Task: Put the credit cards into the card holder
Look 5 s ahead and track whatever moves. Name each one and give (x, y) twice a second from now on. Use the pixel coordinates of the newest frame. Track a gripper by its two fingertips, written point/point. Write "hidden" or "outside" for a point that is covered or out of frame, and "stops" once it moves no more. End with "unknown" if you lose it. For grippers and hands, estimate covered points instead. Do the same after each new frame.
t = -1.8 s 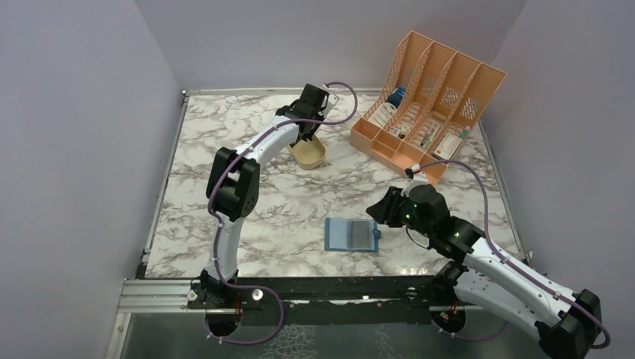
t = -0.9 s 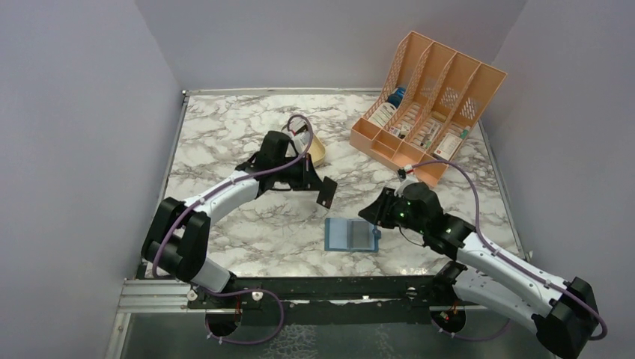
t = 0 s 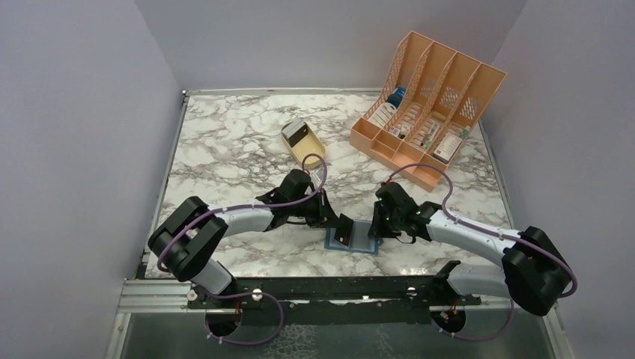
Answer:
black credit card: (343, 230) (343, 235) (344, 234) (344, 235) (347, 234) (349, 234) (352, 233) stops
robot's left gripper: (343, 225)/(343, 225) (342, 231)/(342, 231) (343, 230)/(343, 230) (343, 230)/(343, 230) (347, 231)/(347, 231) (347, 230)/(347, 230) (351, 229)/(351, 229) stops

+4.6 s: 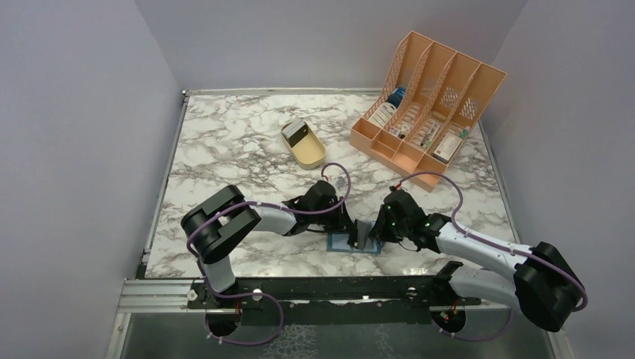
robot's left gripper: (356, 230)/(356, 230) (356, 230)/(356, 230) (352, 229)/(352, 229) (352, 229)/(352, 229) (352, 230)/(354, 230) (348, 231)/(356, 230) (352, 229)/(358, 229) (350, 229)/(359, 229) (340, 228)/(350, 228) (337, 224)/(337, 224) (341, 229)/(341, 229)

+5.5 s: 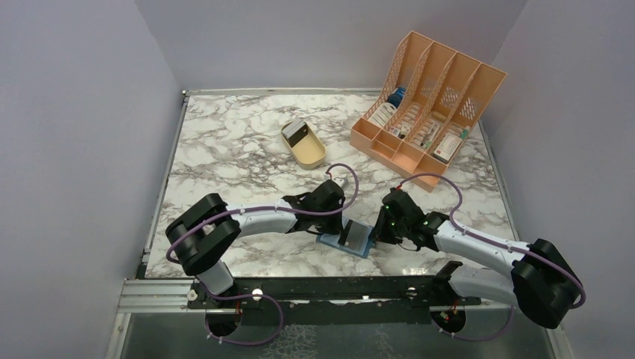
robot's left gripper: (342, 231)/(342, 231) (341, 231)/(341, 231) (348, 235)/(348, 235) (350, 233)/(352, 233) (320, 181)/(332, 182) (297, 125)/(311, 131) (293, 119)/(304, 126) (292, 126)/(301, 133) (294, 124)/(298, 128) (297, 128)/(297, 128) (303, 114)/(303, 114)
robot's right gripper: (370, 236)/(373, 237) (369, 235)/(372, 236) (368, 235)/(372, 236) (366, 224)/(371, 225) (364, 217)/(375, 218) (363, 216)/(374, 216) stops

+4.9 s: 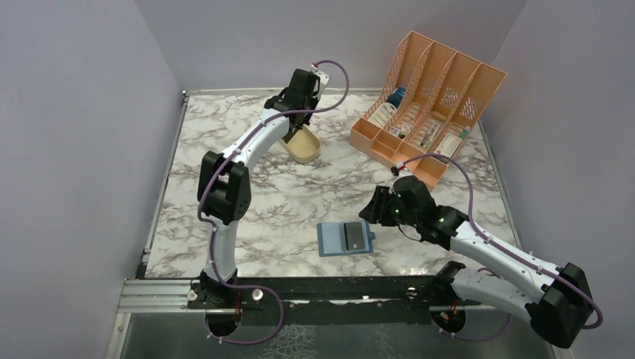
black credit card: (292, 132) (313, 149) (327, 195) (325, 206) (325, 213) (329, 215) (336, 219) (342, 219) (344, 222) (345, 225) (349, 223)
robot's left gripper: (301, 115)/(301, 115) (317, 143)/(317, 143) (324, 186)/(324, 186) (322, 198)/(322, 198) (321, 202)/(321, 202) (319, 207)/(321, 205) (314, 214)/(316, 214) (320, 227)/(320, 227) stops
robot's right gripper: (361, 213)/(371, 214) (352, 208)/(359, 208) (348, 199)/(354, 201) (340, 201)/(343, 202) (335, 203)/(337, 203) (336, 204)/(337, 204) (344, 210)/(345, 209) (349, 208)/(350, 208) (353, 211)/(354, 211) stops

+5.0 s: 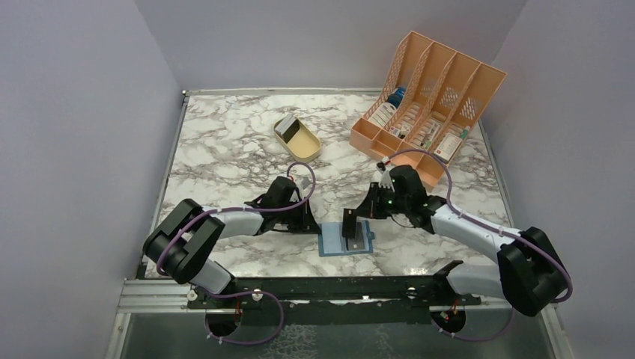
black credit card: (349, 223) (348, 231) (348, 236) stops
robot's right gripper: (355, 212)/(355, 212) (354, 219)/(355, 219) (353, 224)/(353, 224) (351, 223)/(352, 223) (350, 224)/(351, 224) (353, 226)/(353, 226) (352, 226)/(352, 227) (349, 226)/(350, 226) (347, 226)/(348, 226) (344, 227)/(345, 228) (345, 223)/(353, 225)

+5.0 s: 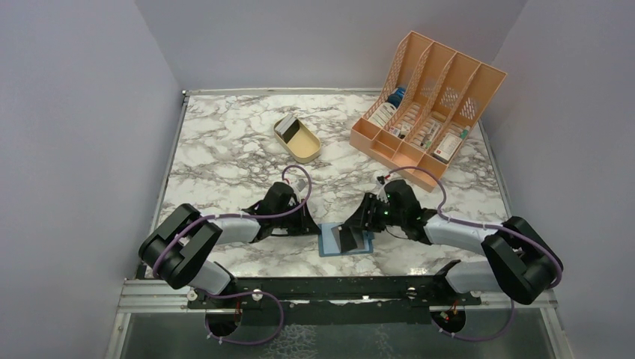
robot's right gripper: (345, 223)/(353, 226) (344, 233)/(353, 235) (340, 235)/(348, 237) (345, 240)/(353, 238) (337, 235)/(341, 224) (337, 255)/(336, 241) (337, 249)/(337, 237) (333, 246)/(333, 237) stops

